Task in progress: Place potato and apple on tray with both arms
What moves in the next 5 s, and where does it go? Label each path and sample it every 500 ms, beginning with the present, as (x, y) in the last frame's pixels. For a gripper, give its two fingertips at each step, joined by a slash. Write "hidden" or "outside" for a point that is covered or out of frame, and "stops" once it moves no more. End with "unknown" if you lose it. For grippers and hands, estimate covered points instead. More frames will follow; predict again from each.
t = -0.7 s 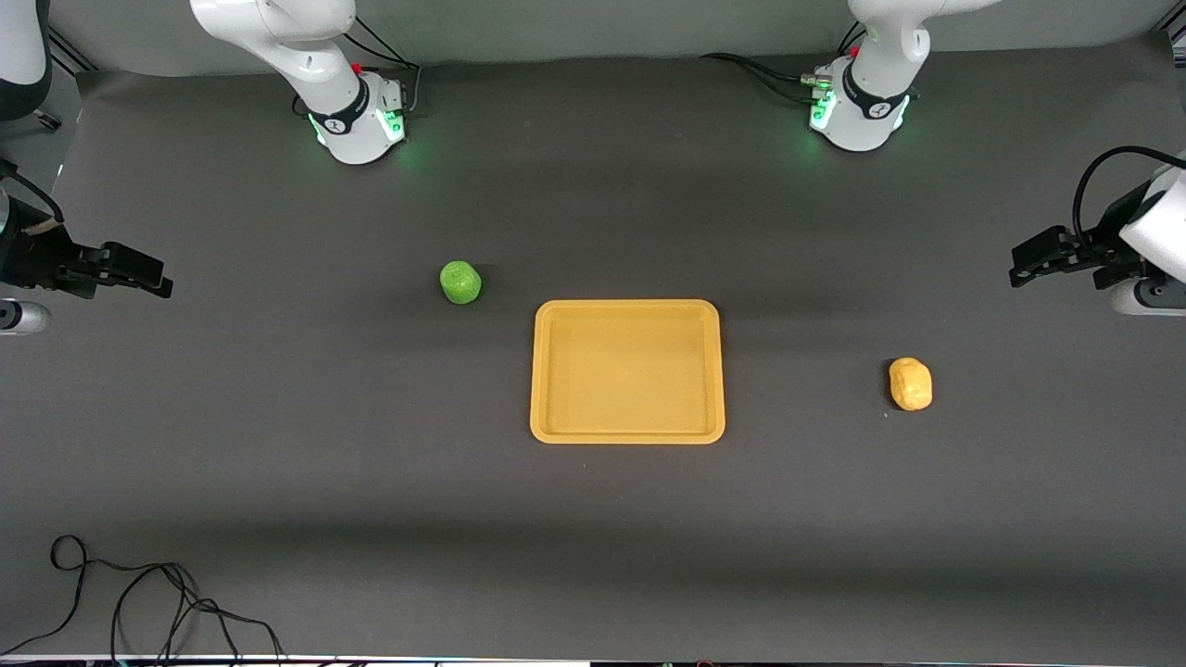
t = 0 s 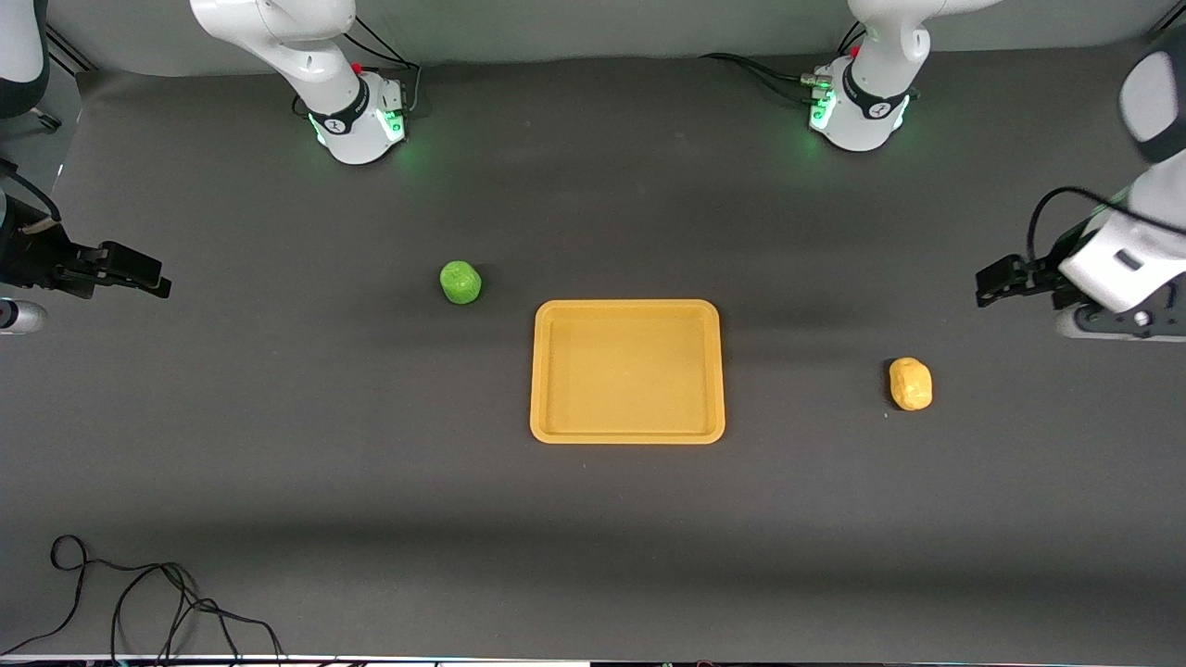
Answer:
yellow potato: (910, 384) (910, 384) (910, 384) (912, 390) (828, 371) (736, 348) (718, 347) (706, 348) stops
robot's left gripper: (982, 301)/(1052, 303) (933, 325)/(990, 329) (892, 354)/(940, 359) (893, 371)/(925, 375) (873, 380)/(903, 381) (717, 336)/(748, 333) (674, 331)/(703, 328) (681, 337)/(719, 334) (698, 345)/(749, 339) (888, 325)/(954, 318) (983, 275)/(1059, 277)
robot's right gripper: (95, 291)/(165, 291) (95, 291)/(165, 291) (95, 291)/(165, 291) (96, 291)/(165, 291) (171, 282)/(240, 277) (323, 221)/(389, 219) (371, 225)/(430, 223) (401, 261)/(451, 259) (436, 279)/(482, 277) (439, 287)/(482, 286) (436, 287)/(471, 287)

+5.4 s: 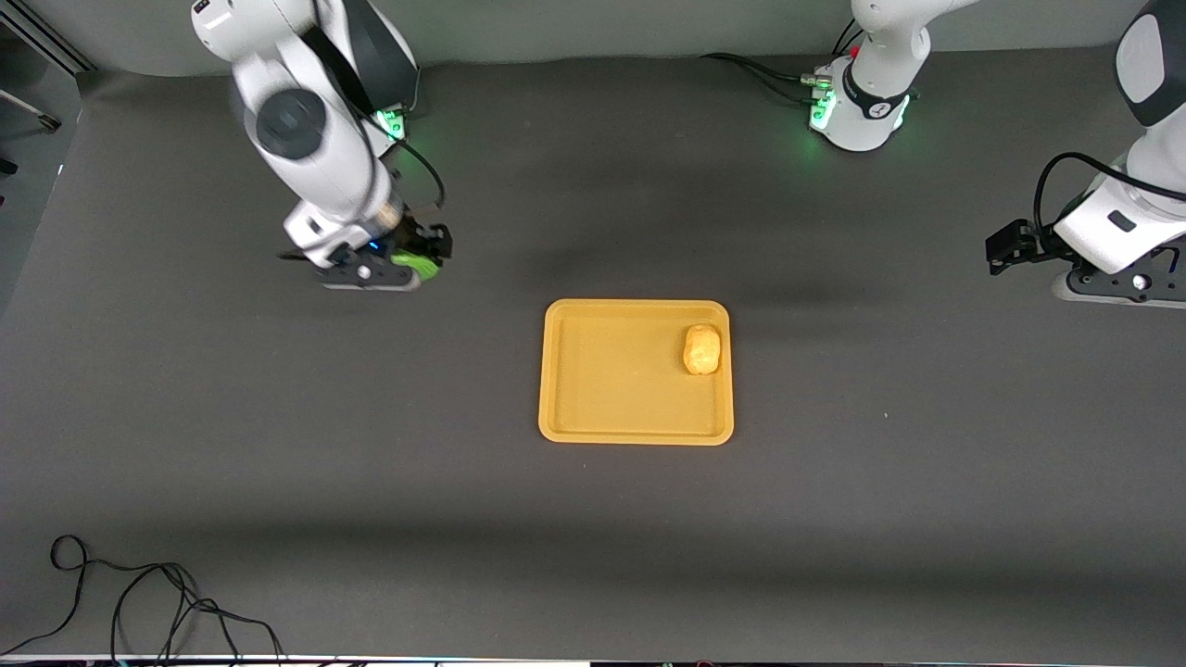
green apple: (417, 261) (432, 274) (584, 293) (601, 321) (619, 349) (630, 367) stops
robot's left gripper: (997, 268)/(1074, 272) (1017, 271)/(1094, 273) (1029, 247)/(1105, 250) (1034, 231)/(1112, 236) (1033, 242)/(1111, 247) (1031, 244)/(1111, 250) (1020, 238)/(1100, 246) (1038, 237)/(1121, 244) (1041, 239)/(1125, 246) (1033, 243)/(1115, 251) (1031, 244)/(1113, 252)
robot's right gripper: (394, 259)/(437, 260) (405, 275)/(455, 275) (563, 298)/(611, 302) (602, 335)/(643, 338) (609, 362)/(646, 366) (605, 368)/(654, 373) (594, 339)/(652, 346) (462, 292)/(532, 300) (236, 281)/(309, 283) (97, 288)/(168, 291) (86, 294)/(158, 294)

